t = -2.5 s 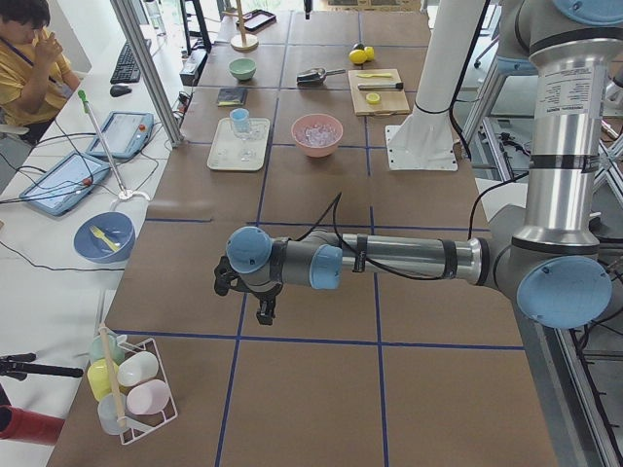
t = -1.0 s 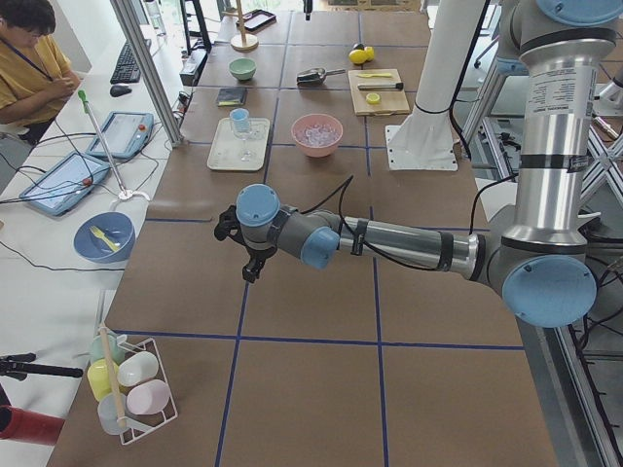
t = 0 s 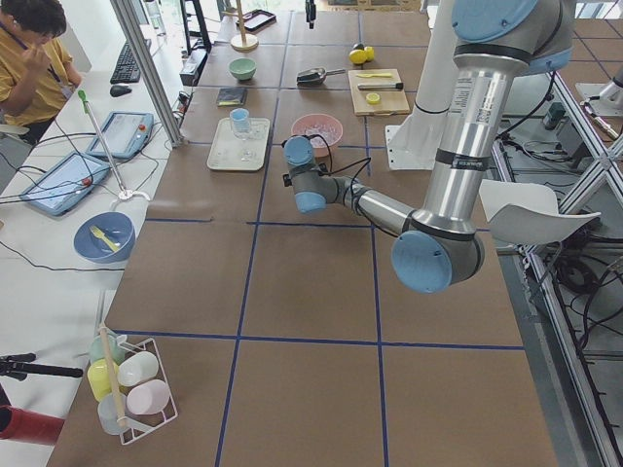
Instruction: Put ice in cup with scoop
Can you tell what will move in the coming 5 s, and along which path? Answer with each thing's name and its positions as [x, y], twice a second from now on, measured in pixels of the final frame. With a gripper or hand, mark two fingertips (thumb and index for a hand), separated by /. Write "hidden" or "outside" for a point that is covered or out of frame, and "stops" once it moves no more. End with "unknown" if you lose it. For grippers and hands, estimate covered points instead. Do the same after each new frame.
metal scoop: [315, 76] [315, 76] [315, 76] [315, 76] [315, 76] [316, 74] [316, 67] [317, 66] [319, 76] [321, 85] [322, 89]
hand on the left: [37, 49]/[39, 40] [49, 69]/[53, 65] [62, 89]/[66, 91] outside outside outside outside outside outside outside outside
robot's left gripper: [294, 186]/[318, 179] [312, 169]/[334, 165] [317, 163]/[339, 161] [314, 162]/[336, 160] [314, 162]/[336, 159] [314, 161]/[336, 159] [314, 161]/[336, 159] [313, 159]/[335, 157] [308, 159]/[330, 157] stops
robot's right gripper: [315, 30]/[312, 24] [325, 47]/[322, 41] [339, 62]/[337, 54] [340, 75]/[339, 64] [336, 81]/[336, 70] [337, 80]/[336, 76] [340, 70]/[340, 68] [341, 64]/[339, 62] [341, 73]/[338, 71] [349, 78]/[346, 76] [350, 76]/[345, 75]

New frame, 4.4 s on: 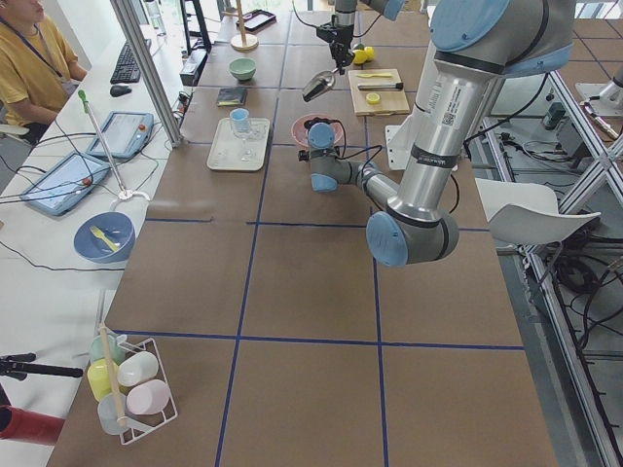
metal scoop: [321, 84] [322, 88] [323, 93] [324, 97] [324, 102] [324, 107] [324, 113] [323, 116] [321, 119] [318, 121] [315, 122]
robot's right gripper: [348, 77]/[345, 75] [350, 77]/[346, 75] [345, 76]/[340, 74] [340, 74]/[335, 73] [337, 78]/[332, 76] [337, 83]/[332, 82] [338, 92]/[333, 90] [334, 100]/[329, 99] [335, 104]/[330, 103] [332, 109]/[327, 108] [330, 111]/[325, 110]

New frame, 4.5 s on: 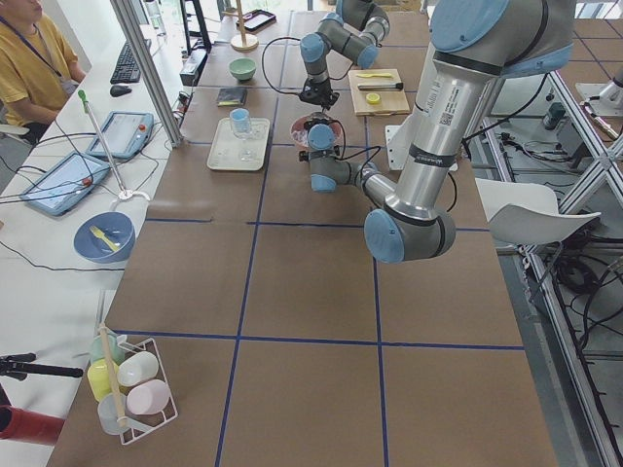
metal scoop: [317, 122] [315, 122] [312, 123] [310, 124] [313, 118] [317, 113] [309, 104] [301, 95] [287, 92] [269, 94] [261, 94]
robot's right gripper: [331, 110]/[327, 108] [330, 111]/[325, 110] [329, 110]/[325, 109] [329, 112]/[325, 111] [332, 111]/[328, 109] [335, 108]/[331, 107] [336, 108]/[332, 107] [328, 94]/[325, 93] [313, 84]/[310, 82] [292, 88]/[290, 86] [288, 87]/[286, 85]

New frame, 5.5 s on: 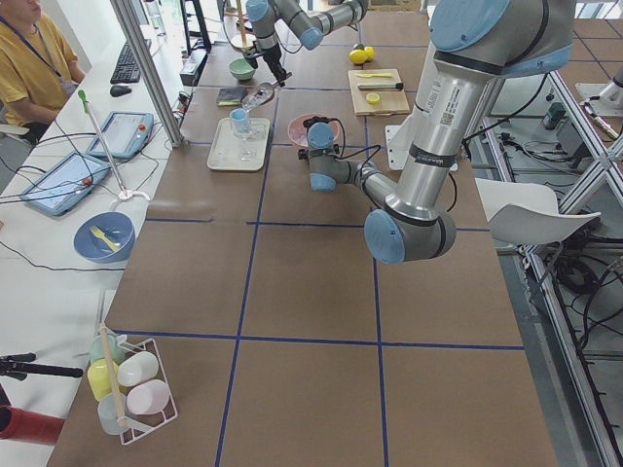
metal scoop: [261, 94] [260, 93] [259, 91] [262, 86] [269, 78] [275, 70] [288, 66] [302, 66] [311, 69] [317, 74] [316, 75]
robot's right gripper: [286, 87]/[284, 84] [282, 85]/[280, 82] [283, 81]/[281, 79] [280, 75]/[278, 73] [283, 73]/[280, 71] [295, 68]/[294, 65] [312, 65]/[312, 62] [324, 73]/[325, 70] [334, 75]/[335, 72] [337, 81]/[338, 74] [335, 75]/[336, 64]

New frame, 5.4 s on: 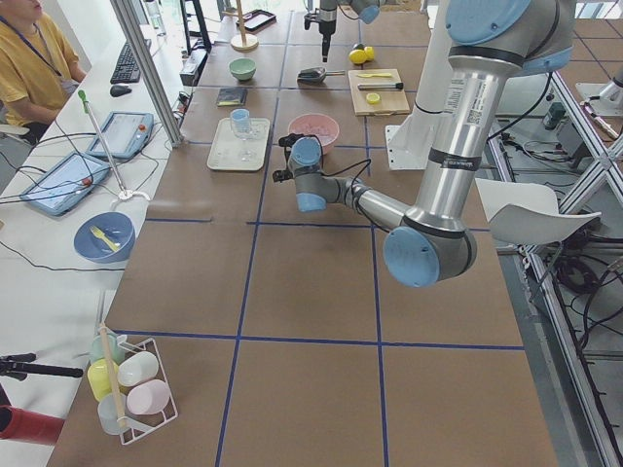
robot's left gripper: [278, 184]/[302, 179] [248, 226]/[274, 220] [226, 273]/[253, 262] [229, 328]/[253, 308] [234, 342]/[248, 312] [255, 320]/[259, 287] [253, 319]/[255, 285] [248, 333]/[256, 300] [256, 332]/[264, 298] [246, 323]/[258, 290] [260, 339]/[269, 304]
robot's right gripper: [327, 61]/[329, 51] [317, 45]/[318, 36] [316, 44]/[317, 35] [316, 45]/[316, 35] [315, 45]/[313, 36] [310, 31]/[308, 23] [308, 24]/[308, 16] [307, 18]/[306, 10] stops

